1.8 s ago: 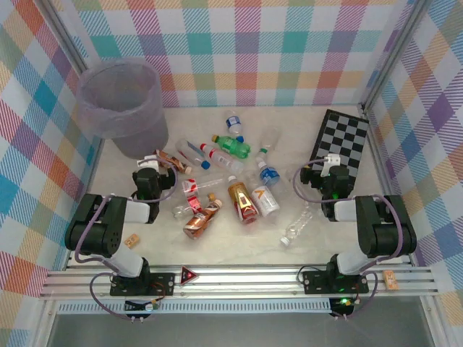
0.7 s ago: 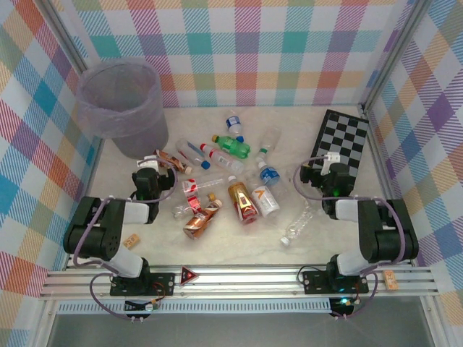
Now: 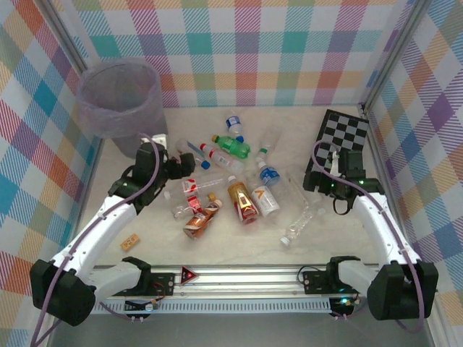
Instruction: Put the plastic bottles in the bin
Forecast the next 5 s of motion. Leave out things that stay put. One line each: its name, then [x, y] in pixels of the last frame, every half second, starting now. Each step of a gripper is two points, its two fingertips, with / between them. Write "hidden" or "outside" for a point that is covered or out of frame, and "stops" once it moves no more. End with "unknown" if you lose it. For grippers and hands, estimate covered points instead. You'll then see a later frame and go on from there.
large clear bottle with white cap: [302, 187] [302, 179] [303, 171] [304, 163] [263, 170] [259, 164] [251, 157] [215, 128] [140, 82] [106, 79] [113, 88]
robot's left gripper: [163, 161]/[189, 158] [188, 180]/[209, 171] [192, 176]/[211, 165] [207, 169]/[221, 156] [243, 170]/[256, 158] [251, 168]/[259, 160] [252, 163]/[258, 156] [226, 138]/[235, 133] [144, 89]/[153, 81] [99, 77]/[105, 67] [111, 94]/[121, 88]
robot's right gripper: [308, 182]/[333, 187] [300, 198]/[325, 203] [302, 199]/[319, 202] [305, 182]/[320, 184] [265, 182]/[277, 184] [255, 181]/[266, 183] [257, 176]/[275, 177] [280, 177]/[300, 180] [282, 188]/[302, 194] [283, 197]/[303, 204] [284, 200]/[304, 208]

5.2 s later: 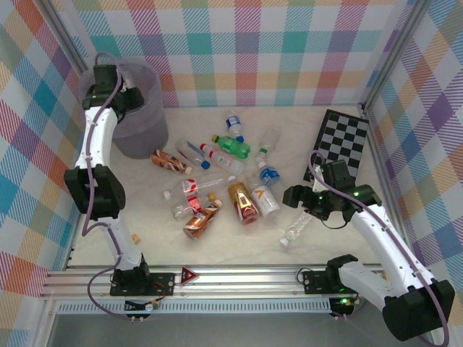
small ribbed clear bottle: [297, 226] [297, 226] [297, 226] [297, 226] [297, 226] [294, 227] [281, 210] [267, 193] [255, 179] [252, 178] [247, 173]
robot's left gripper: [125, 103]/[136, 99] [124, 108]/[142, 104] [121, 110]/[143, 105] [102, 90]/[132, 87] [131, 111]/[162, 112] [179, 167]/[202, 165] [219, 176]/[239, 177] [245, 187]/[263, 190] [249, 185]/[262, 187] [249, 184]/[259, 185] [245, 181]/[253, 181]
robot's right gripper: [284, 201]/[304, 209] [287, 202]/[310, 211] [294, 205]/[319, 216] [294, 211]/[317, 226] [290, 211]/[310, 225] [293, 213]/[306, 221] [279, 186]/[290, 193] [257, 166]/[265, 173] [251, 165]/[258, 172] [252, 161]/[263, 171] [270, 165]/[283, 175]

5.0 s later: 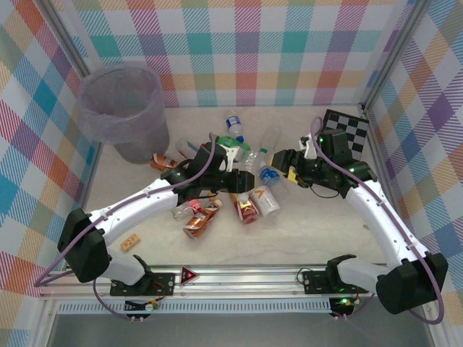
small ribbed clear bottle: [247, 173] [219, 140] [173, 107] [132, 90] [117, 80] [120, 88] hidden hidden hidden hidden hidden
robot's left gripper: [245, 181]/[254, 182] [222, 153]/[231, 153] [175, 117]/[184, 115] [135, 99]/[142, 94] [114, 82]/[121, 77] [121, 100]/[129, 96] [125, 111]/[139, 107] [124, 110]/[140, 105] [107, 92]/[127, 86] [136, 128]/[157, 123] [176, 171]/[192, 164]
robot's right gripper: [270, 164]/[283, 174] [274, 177]/[289, 186] [276, 188]/[292, 197] [277, 193]/[293, 202] [279, 201]/[295, 209] [280, 204]/[296, 212] [280, 204]/[296, 213] [281, 204]/[299, 212] [276, 197]/[293, 201] [263, 202]/[282, 204] [258, 204]/[276, 206]

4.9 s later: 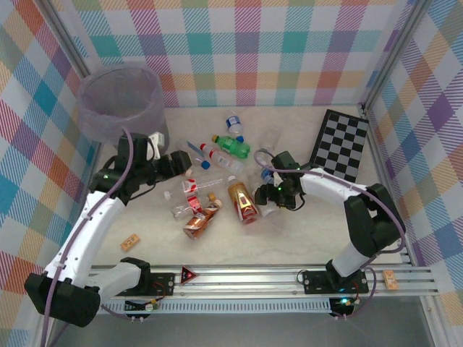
bottle with white and orange label: [264, 198] [266, 194] [259, 188] [245, 180] [239, 176] [236, 176] [224, 164] [195, 138] [157, 107] [135, 92] [133, 97]
robot's left gripper: [173, 168]/[189, 161] [193, 174]/[207, 165] [210, 169]/[224, 159] [231, 173]/[245, 163] [236, 171]/[245, 164] [234, 170]/[243, 164] [220, 159]/[231, 152] [193, 138]/[204, 131] [145, 97]/[156, 89] [115, 79]/[121, 67] [111, 86]/[120, 75]
robot's right gripper: [258, 204]/[277, 206] [259, 204]/[274, 206] [255, 196]/[267, 197] [239, 189]/[247, 190] [236, 189]/[245, 190] [248, 189]/[263, 189] [264, 196]/[284, 198] [266, 202]/[287, 205] [266, 205]/[287, 209] [268, 209]/[289, 213] [269, 210]/[290, 214]

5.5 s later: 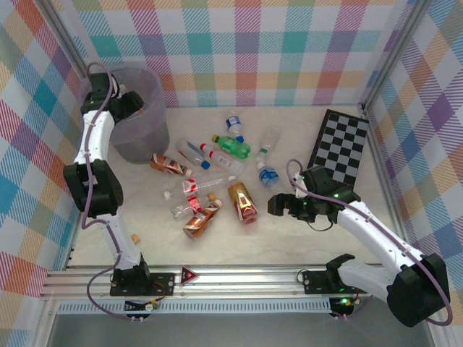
blue-label bottle with white cap: [271, 181] [271, 181] [270, 182] [269, 182] [269, 182] [269, 182] [269, 181] [270, 182] [260, 181] [246, 179] [239, 176]
robot's left gripper: [127, 111]/[138, 103] [124, 114]/[141, 104] [118, 106]/[137, 95] [105, 94]/[128, 84] [136, 133]/[161, 127] [172, 182]/[192, 175] [182, 186]/[200, 176] [192, 179]/[207, 168] [209, 176]/[222, 164] [227, 179]/[240, 165] [234, 175]/[241, 166]
robot's right gripper: [269, 210]/[291, 214] [270, 210]/[291, 215] [271, 210]/[292, 214] [275, 206]/[298, 211] [278, 203]/[303, 208] [269, 189]/[291, 188] [265, 193]/[285, 190] [269, 192]/[284, 190] [264, 192]/[276, 192] [242, 191]/[250, 190] [235, 189]/[243, 187]

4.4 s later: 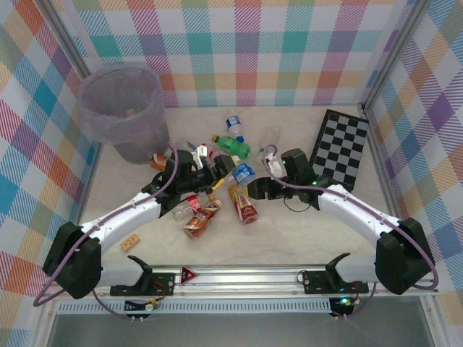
blue-label bottle with white cap: [247, 179] [240, 176] [237, 174] [234, 168] [202, 132] [154, 101] [129, 84] hidden hidden hidden hidden
robot's left gripper: [225, 179]/[237, 165] [234, 175]/[242, 165] [235, 174]/[242, 165] [233, 168]/[242, 160] [200, 131]/[210, 123] [150, 97]/[158, 87] [110, 76]/[119, 63] [108, 100]/[121, 91] [115, 121]/[130, 114] [112, 119]/[133, 110] [99, 103]/[124, 93]
robot's right gripper: [246, 191]/[256, 190] [235, 189]/[243, 187] [234, 192]/[249, 188] [252, 188]/[269, 184] [258, 193]/[277, 192] [263, 200]/[282, 199] [267, 205]/[287, 204] [268, 207]/[289, 206] stops

